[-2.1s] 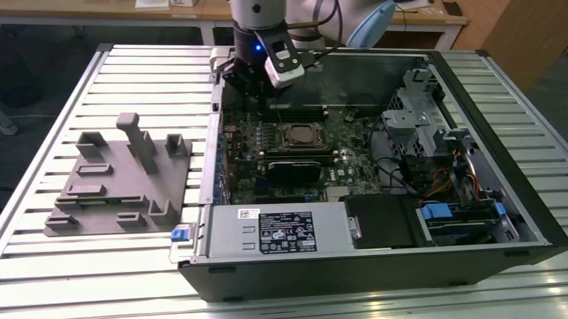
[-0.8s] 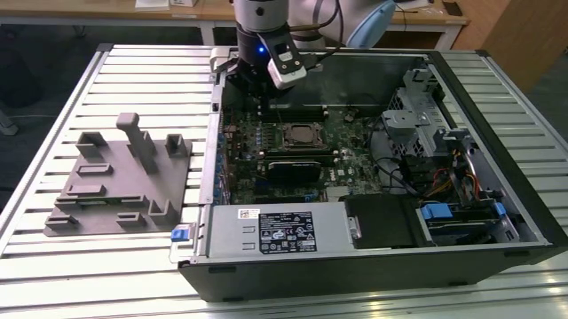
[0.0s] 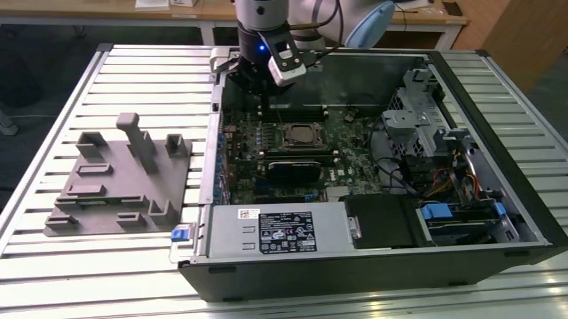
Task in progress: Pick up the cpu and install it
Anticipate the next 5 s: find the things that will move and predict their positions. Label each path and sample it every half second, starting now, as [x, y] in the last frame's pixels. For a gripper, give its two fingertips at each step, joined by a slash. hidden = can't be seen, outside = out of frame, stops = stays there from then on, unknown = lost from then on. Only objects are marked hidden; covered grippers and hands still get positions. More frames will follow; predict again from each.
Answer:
metal CPU socket lever: [280, 116] [280, 116] [280, 116] [280, 116] [280, 116] [280, 115] [282, 115] [287, 115] [296, 117] stops
gripper: [265, 113]/[265, 113] [265, 113]/[265, 113] [266, 112]/[266, 112] [267, 110]/[267, 110] [268, 109]/[268, 109] [273, 109]/[273, 109] [278, 109]/[278, 109] [283, 109]/[283, 109] stops

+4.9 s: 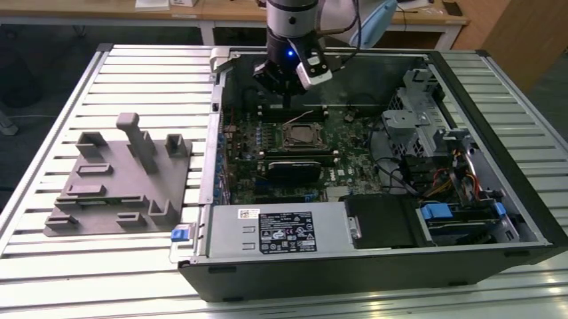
gripper: [286, 110]/[285, 110] [286, 112]/[285, 112] [286, 112]/[285, 112] [286, 112]/[286, 112] [289, 112]/[289, 112] [292, 113]/[291, 113] [292, 114]/[292, 114] [293, 115]/[293, 115] stops

